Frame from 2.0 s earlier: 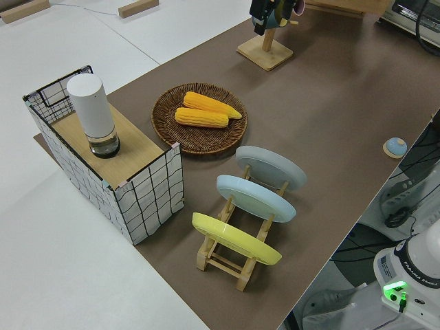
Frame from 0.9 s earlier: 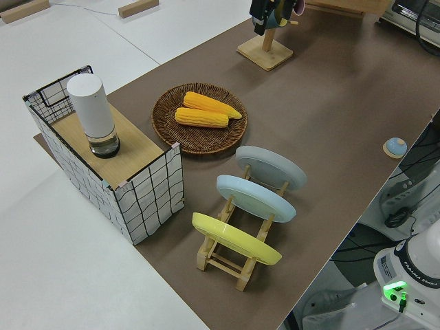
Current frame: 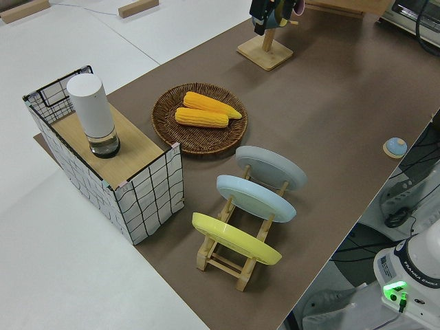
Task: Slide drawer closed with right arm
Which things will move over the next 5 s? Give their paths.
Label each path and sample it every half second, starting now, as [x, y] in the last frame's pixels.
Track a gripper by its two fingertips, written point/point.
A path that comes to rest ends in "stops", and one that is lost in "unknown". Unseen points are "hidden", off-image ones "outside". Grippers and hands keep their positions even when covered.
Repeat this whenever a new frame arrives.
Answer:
wooden drawer: [351, 3] [351, 3] [351, 3] [351, 3] [351, 3] [351, 3] [351, 3] [351, 3] [353, 3] [357, 2] [362, 1]
right gripper: outside outside outside outside outside outside [341, 10]/[344, 11] [334, 10]/[337, 11] [330, 10]/[333, 11] outside outside

